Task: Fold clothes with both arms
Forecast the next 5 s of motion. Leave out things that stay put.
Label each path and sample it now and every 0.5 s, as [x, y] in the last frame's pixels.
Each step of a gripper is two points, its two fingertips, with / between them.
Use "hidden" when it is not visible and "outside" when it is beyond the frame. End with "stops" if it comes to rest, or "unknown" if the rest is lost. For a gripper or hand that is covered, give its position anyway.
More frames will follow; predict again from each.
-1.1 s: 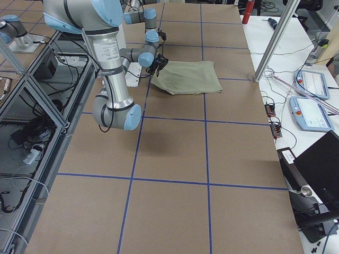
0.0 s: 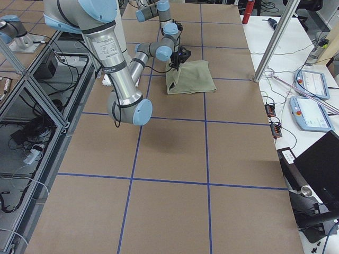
robot's left gripper: [172, 54]/[172, 54] [185, 52]/[185, 53] [199, 56]/[199, 56] [213, 50]/[217, 53] [214, 44]/[218, 48] [215, 29]/[216, 34] [217, 6]/[215, 12] outside/[207, 1] outside/[200, 1] outside/[194, 2] outside/[190, 0]
robot's right gripper: [178, 69]/[178, 69] [195, 67]/[195, 68] [204, 73]/[203, 73] [213, 76]/[209, 80] [216, 71]/[209, 80] [213, 72]/[209, 81] [223, 86]/[222, 97] [221, 118]/[224, 132] [212, 139]/[216, 154] [205, 152]/[206, 168] [203, 157]/[203, 175]

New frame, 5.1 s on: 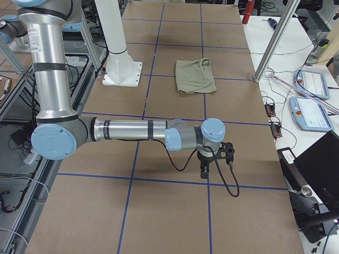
robot's right gripper: [203, 157]/[203, 175] [196, 157]/[192, 176] [191, 159]/[187, 177] [188, 160]/[184, 178] [188, 159]/[184, 178] [188, 159]/[184, 178] [188, 160]/[184, 178] [186, 161]/[183, 180] [183, 163]/[181, 182] stops

